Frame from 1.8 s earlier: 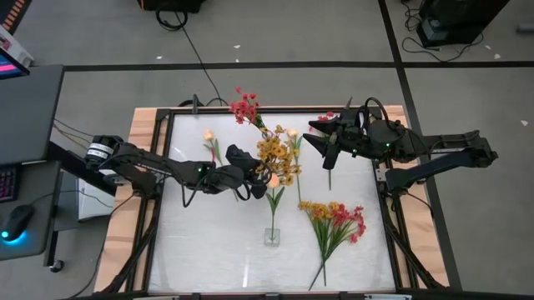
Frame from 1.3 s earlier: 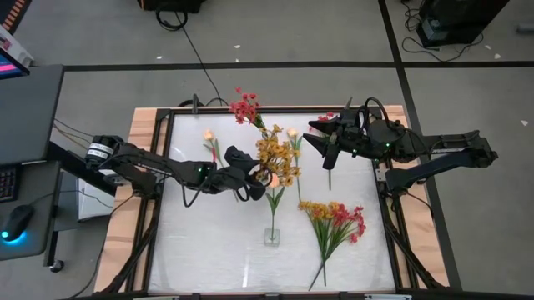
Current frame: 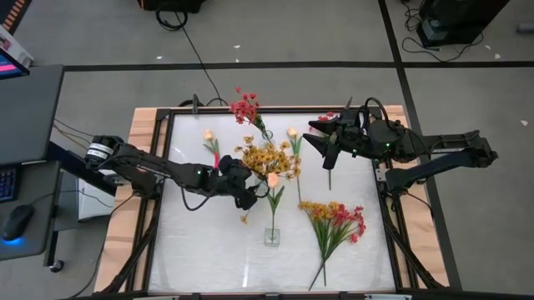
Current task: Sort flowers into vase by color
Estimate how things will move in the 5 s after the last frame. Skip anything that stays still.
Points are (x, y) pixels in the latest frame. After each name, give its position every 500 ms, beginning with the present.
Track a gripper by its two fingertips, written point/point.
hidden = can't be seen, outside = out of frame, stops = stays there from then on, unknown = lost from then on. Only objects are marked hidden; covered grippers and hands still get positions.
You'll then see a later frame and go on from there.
robot's left gripper: (249, 171)/(258, 185) (248, 172)/(256, 187) (249, 171)/(259, 185) (258, 180)/(268, 193) (255, 170)/(267, 181) (254, 167)/(267, 177) (254, 171)/(266, 181) (254, 182)/(264, 194) (241, 195)/(251, 207) (243, 197)/(253, 208) (230, 184)/(241, 195)

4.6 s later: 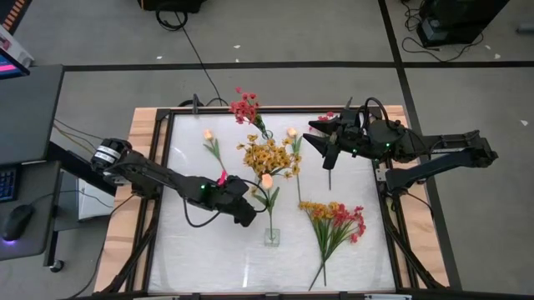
robot's left gripper: (243, 196)/(253, 207) (229, 182)/(240, 194) (212, 176)/(223, 189) (173, 168)/(187, 178) (173, 165)/(187, 176) (177, 167)/(191, 177) (207, 168)/(218, 179) (217, 174)/(224, 187) stops
robot's right gripper: (304, 135)/(309, 123) (304, 134)/(309, 123) (304, 134)/(309, 123) (304, 134)/(309, 122) (304, 134)/(309, 122) (304, 133)/(309, 122) (305, 132)/(310, 120) (306, 129)/(309, 120) (318, 95)/(326, 91) (311, 68)/(324, 62) (324, 82)/(338, 80)

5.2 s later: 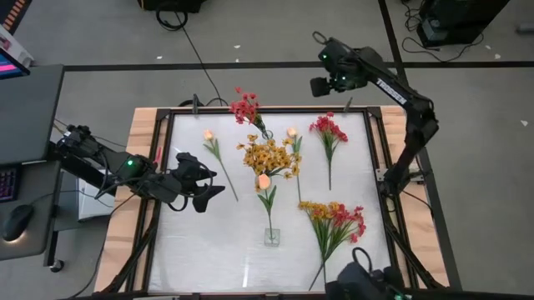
red flower bunch: (329, 142) (329, 142) (329, 142) (329, 142) (329, 142) (329, 142) (329, 142) (329, 143) (323, 137) (314, 126) (309, 79)
robot's right gripper: (324, 93)/(337, 90) (321, 115)/(334, 112) (323, 138)/(336, 136) (323, 145)/(335, 145) (322, 146)/(333, 147) (326, 152)/(336, 152) (327, 151)/(333, 151) (328, 152)/(331, 152) (323, 154)/(323, 154) (314, 134)/(315, 134) (310, 93)/(310, 93)

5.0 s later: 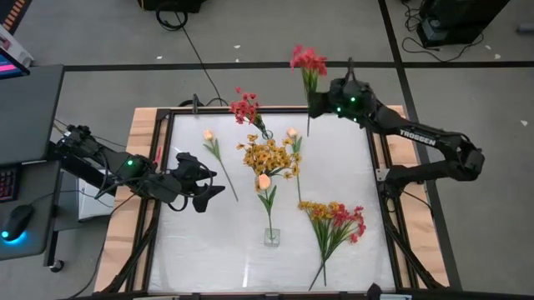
red flower bunch: (309, 79) (302, 61) (282, 80) (276, 93) (273, 95) (272, 97) (271, 97) (271, 97) (270, 97) (268, 99) (267, 100)
robot's right gripper: (310, 93)/(310, 93) (298, 76)/(298, 76) (280, 93)/(280, 92) (275, 101)/(275, 100) (273, 104)/(273, 103) (272, 105)/(272, 105) (272, 106)/(272, 105) (272, 106)/(272, 105) (270, 107)/(270, 106) stops

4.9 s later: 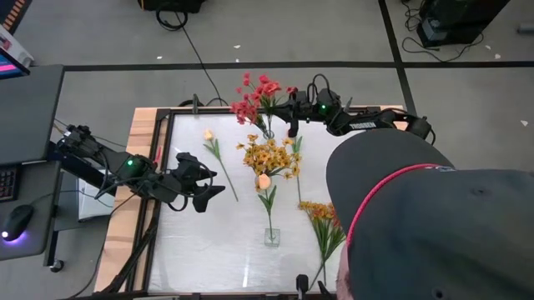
red flower bunch: (267, 100) (265, 102) (264, 104) (263, 106) (262, 111) stops
robot's right gripper: (268, 109)/(268, 109) (268, 111)/(268, 110) (267, 114)/(267, 113) (267, 114)/(267, 114) (267, 116)/(268, 112) (268, 114)/(268, 110) (269, 117)/(269, 108) (278, 117)/(276, 108) (288, 115)/(285, 111) (292, 127)/(295, 122) (293, 135)/(304, 132)

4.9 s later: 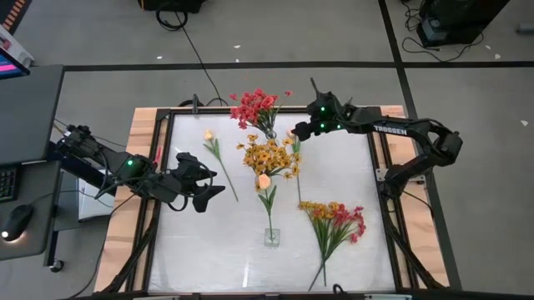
robot's right gripper: (291, 132)/(301, 128) (296, 144)/(309, 141) (297, 152)/(310, 149) (291, 161)/(305, 158) (292, 166)/(303, 163) (298, 169)/(309, 166) (304, 173)/(314, 169) (302, 171)/(313, 168) (293, 167)/(303, 164) (291, 171)/(302, 168) (295, 171)/(301, 169)

